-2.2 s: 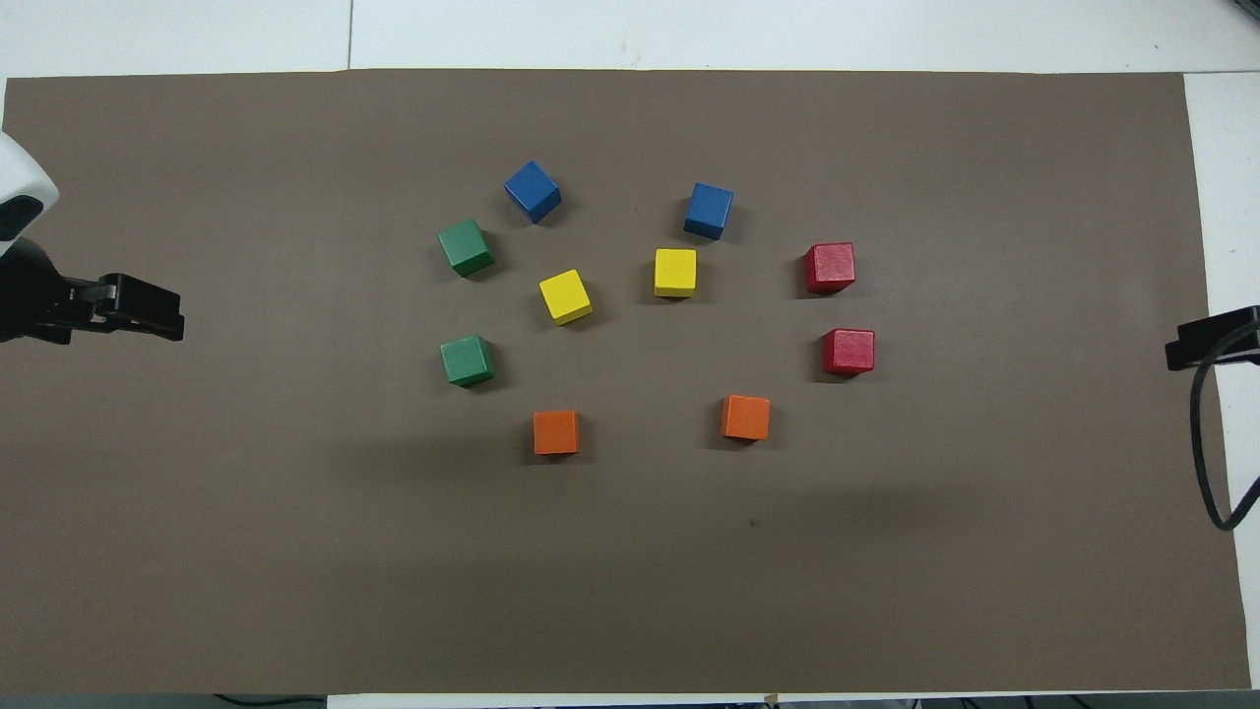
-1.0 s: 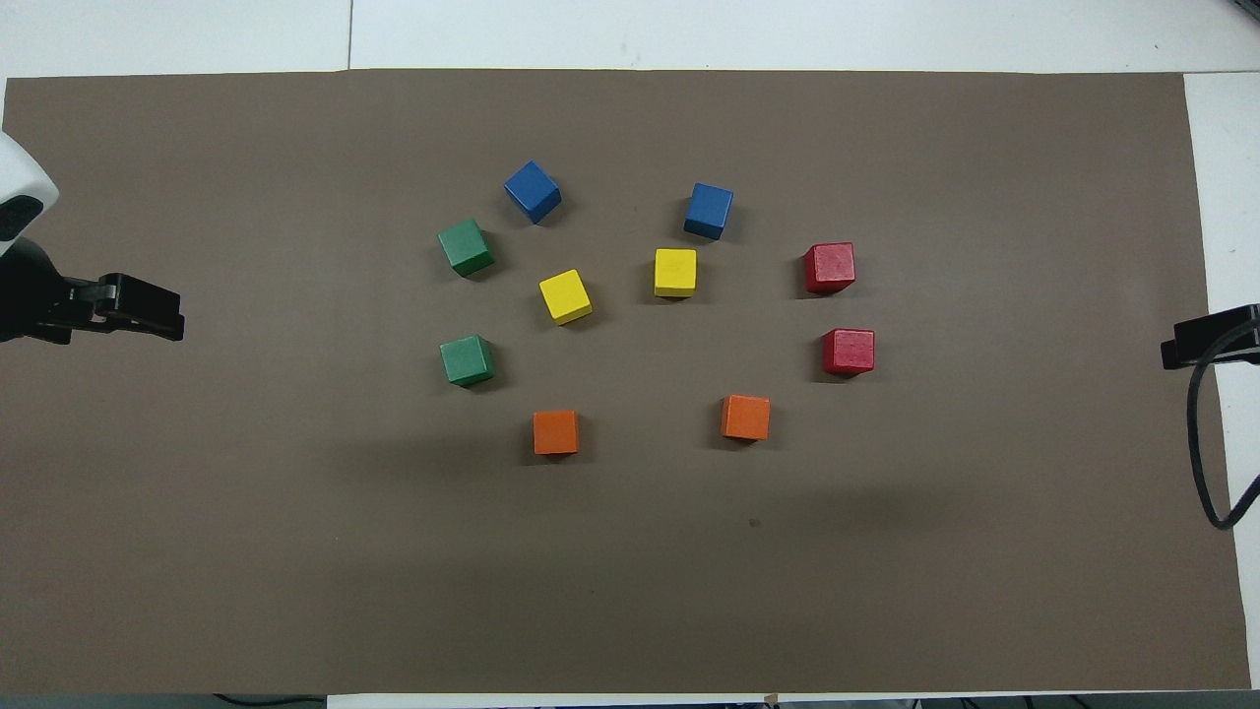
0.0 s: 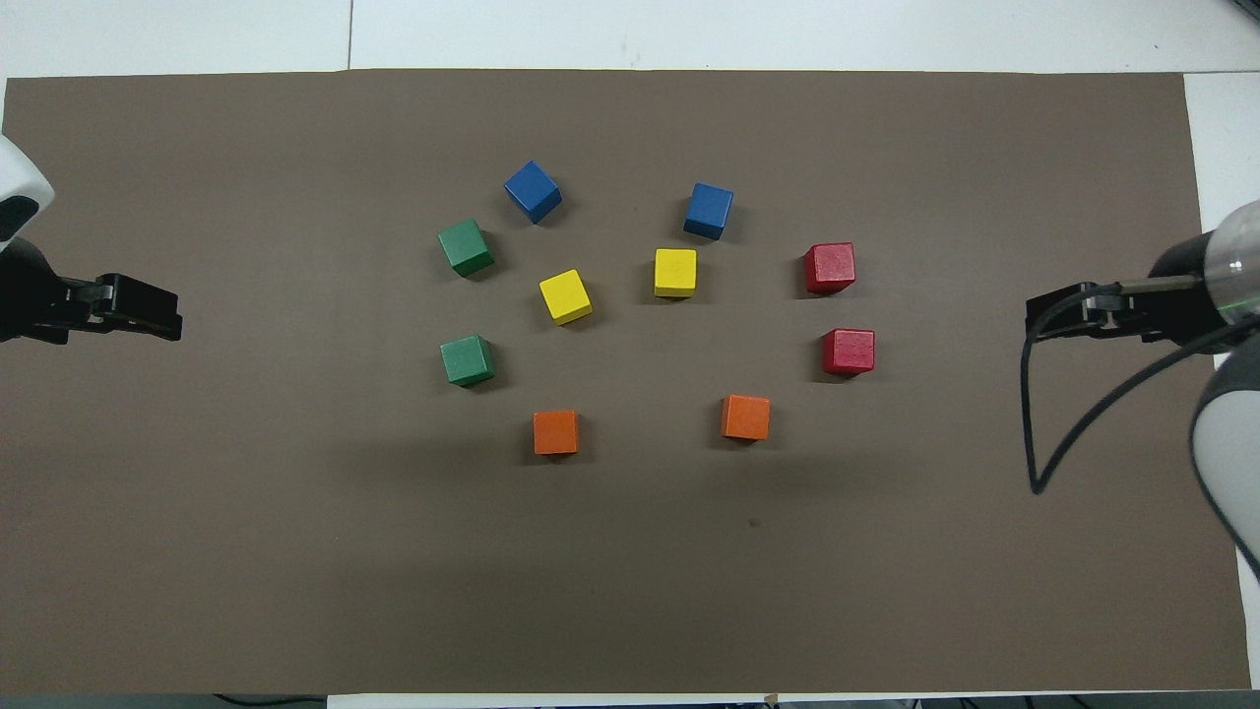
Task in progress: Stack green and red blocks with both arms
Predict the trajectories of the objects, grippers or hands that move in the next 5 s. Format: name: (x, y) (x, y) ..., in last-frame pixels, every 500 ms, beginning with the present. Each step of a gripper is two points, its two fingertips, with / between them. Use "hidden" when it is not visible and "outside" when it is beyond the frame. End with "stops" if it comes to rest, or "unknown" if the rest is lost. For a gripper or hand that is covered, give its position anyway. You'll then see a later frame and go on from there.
green block: (467, 360) (467, 360) (467, 360) (467, 360) (467, 360) (467, 360) (467, 360) (467, 360) (451, 359) (317, 339) (257, 324)
red block: (848, 353) (848, 353) (848, 353) (848, 353) (848, 353) (848, 353) (848, 353) (848, 353) (897, 337) (997, 321) (1022, 316)
robot's left gripper: (168, 326)/(60, 331) (228, 313)/(125, 322) (397, 327)/(310, 333) (464, 337)/(389, 347) (505, 340)/(435, 358) (502, 341)/(434, 361) (498, 350)/(432, 373) (497, 351)/(435, 373) (472, 355)/(434, 369) (333, 335)/(290, 341) (280, 327)/(239, 326)
robot's right gripper: (1127, 326)/(1020, 325) (1008, 304)/(918, 302) (953, 327)/(872, 321) (909, 332)/(834, 326) (893, 330)/(821, 324) (886, 337)/(816, 332) (886, 350)/(817, 344) (869, 349)/(828, 346) (925, 332)/(883, 329) (1054, 316)/(1011, 320) (1042, 307)/(1001, 312)

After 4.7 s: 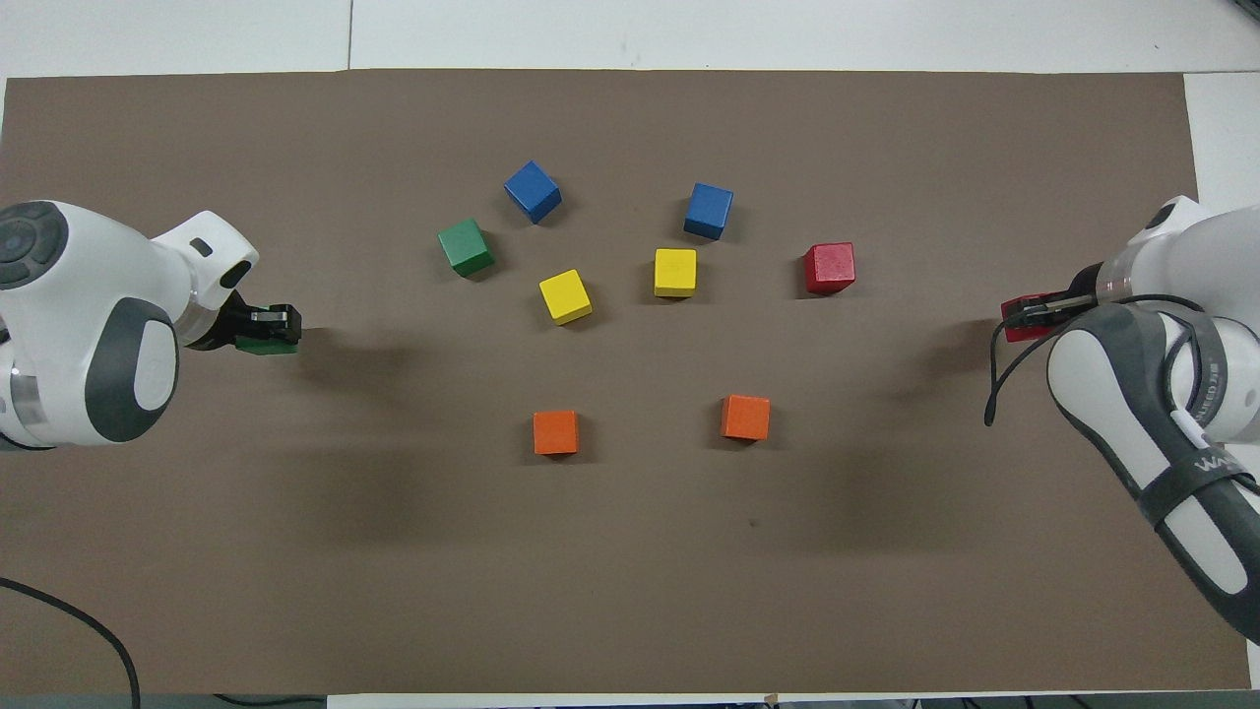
green block: (266, 331) (253, 322) (240, 316) (244, 329) stops
robot's left gripper: (290, 333)/(248, 336) (271, 321)/(230, 321) (256, 317)/(215, 319) (263, 328)/(222, 334) (272, 320)/(203, 331) (320, 248)/(251, 275) (456, 198)/(392, 231) (495, 213)/(430, 237) (492, 218)/(427, 243) (496, 229)/(435, 257) (490, 238)/(440, 261)
robot's right gripper: (1055, 311)/(1013, 316) (1040, 307)/(999, 312) (1035, 312)/(995, 317) (1032, 322)/(992, 326) (1075, 278)/(1001, 286) (1019, 228)/(935, 232) (929, 219)/(852, 225) (889, 207)/(816, 211) (875, 229)/(805, 230) (860, 249)/(792, 250) (861, 261)/(794, 262)

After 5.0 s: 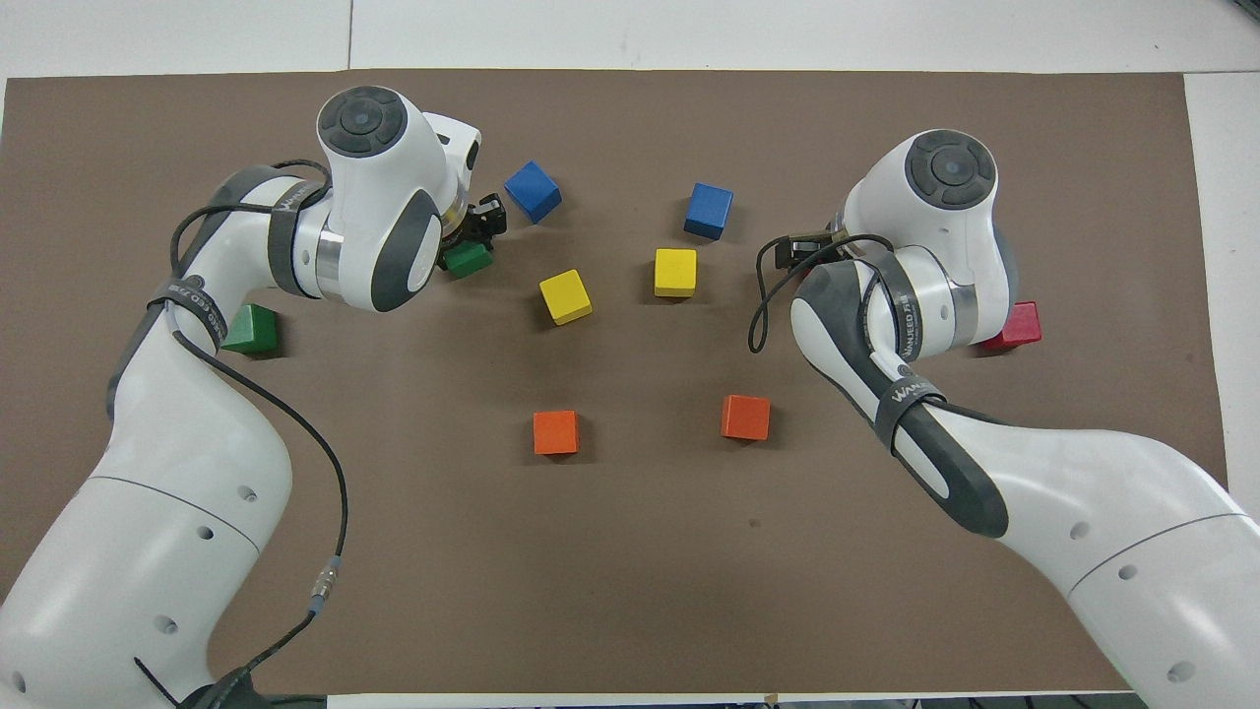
green block: (465, 250) (352, 250) (236, 278) (182, 309) (188, 319) (193, 319) (201, 323) (211, 326) stops
red block: hidden hidden (904, 234) (997, 269) (1034, 307) (1039, 317) (1041, 319) (1035, 320) stops
robot's left gripper: (488, 239)/(441, 260) (375, 239)/(333, 255) (217, 286)/(170, 291) (217, 310)/(172, 311) (214, 311)/(170, 318) (219, 312)/(175, 319) (229, 318)/(186, 324) (236, 321)/(194, 328) stops
robot's right gripper: (861, 261)/(794, 262) (846, 262)/(807, 262) (943, 225)/(901, 226) (1067, 255)/(1022, 259) (1054, 301)/(1010, 306) (1064, 307)/(1021, 311) (1062, 312)/(1019, 315) (1056, 310)/(1014, 314) (1051, 308)/(1009, 312) stops

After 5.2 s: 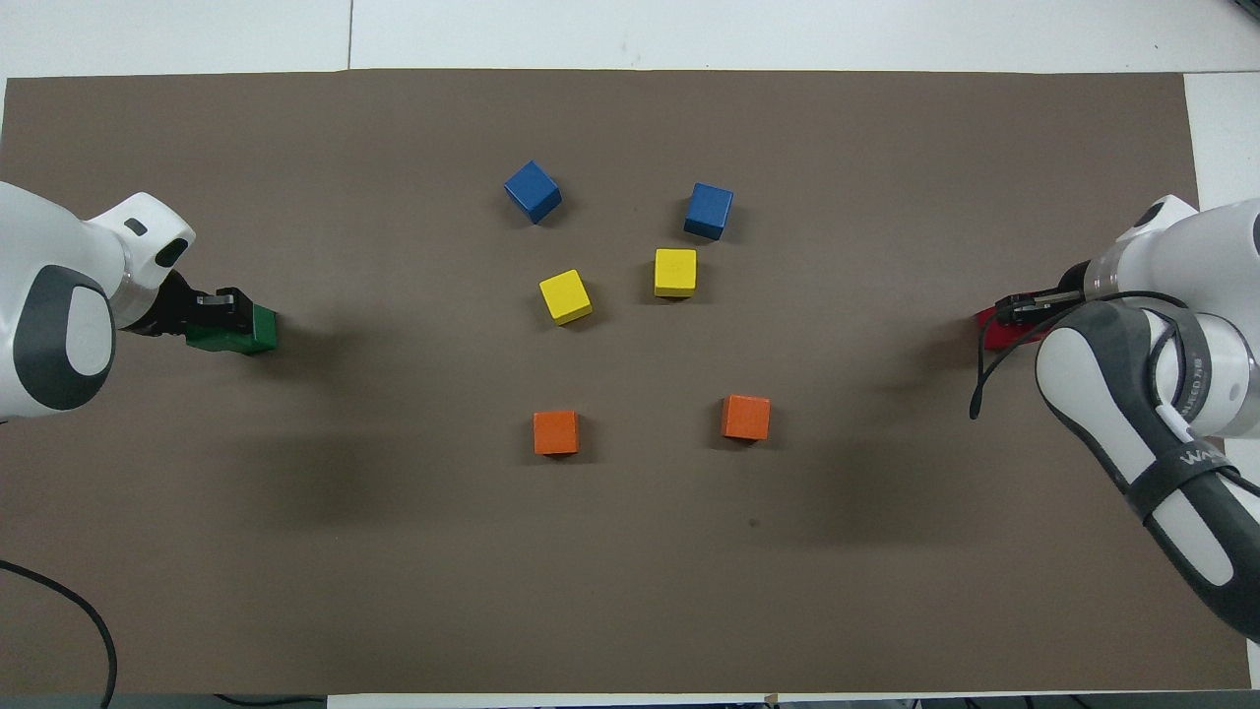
robot's left gripper: (243, 322)/(201, 327) (243, 321)/(202, 326) (247, 320)/(193, 327) (227, 297)/(151, 307) (140, 310)/(47, 323) (117, 357)/(19, 371) (142, 354)/(43, 363) (157, 356)/(58, 361) (171, 355)/(71, 359) (163, 345)/(61, 348) (172, 337)/(71, 338)
robot's right gripper: (1045, 310)/(1004, 314) (1045, 311)/(1004, 315) (1050, 311)/(1001, 315) (1067, 309)/(995, 315) (1085, 288)/(1008, 295) (1170, 288)/(1076, 298) (1218, 309)/(1116, 320) (1247, 313)/(1141, 323) (1258, 314)/(1150, 323) (1257, 322)/(1149, 330) (1257, 326)/(1149, 333)

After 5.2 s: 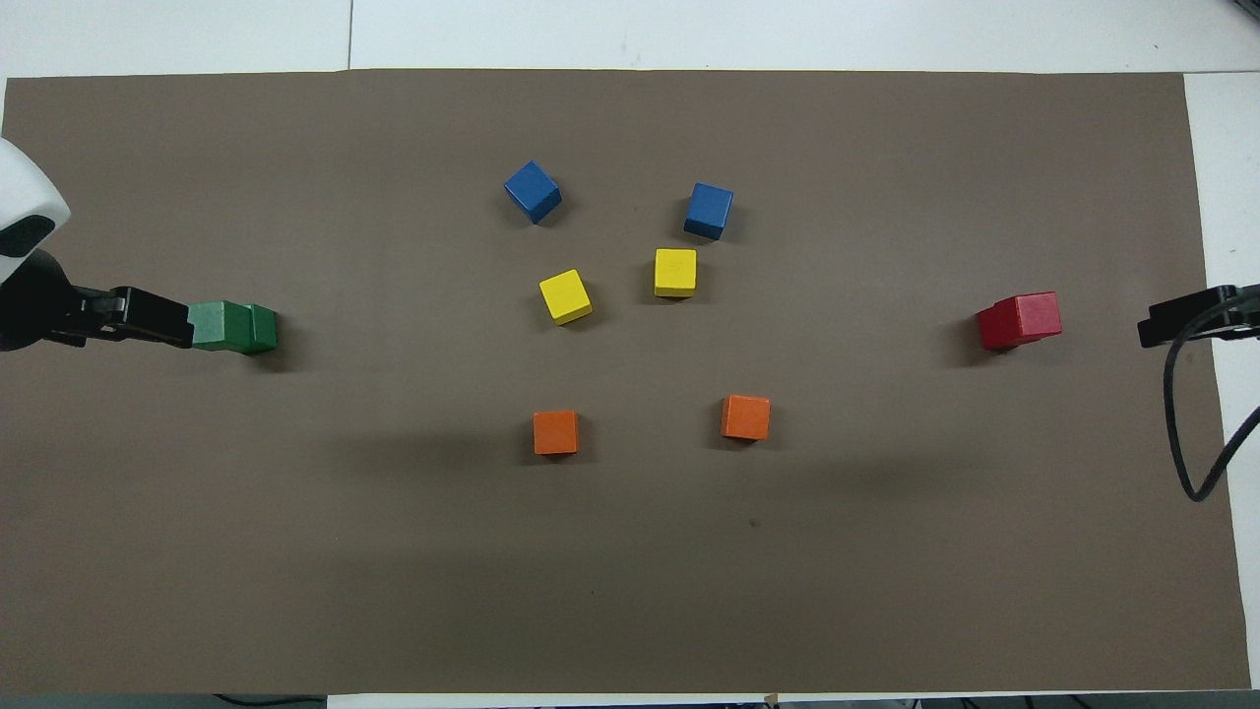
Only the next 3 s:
robot's left gripper: (179, 335)/(78, 334) (207, 330)/(105, 325) (191, 330)/(87, 324) (183, 329)/(78, 325) stops

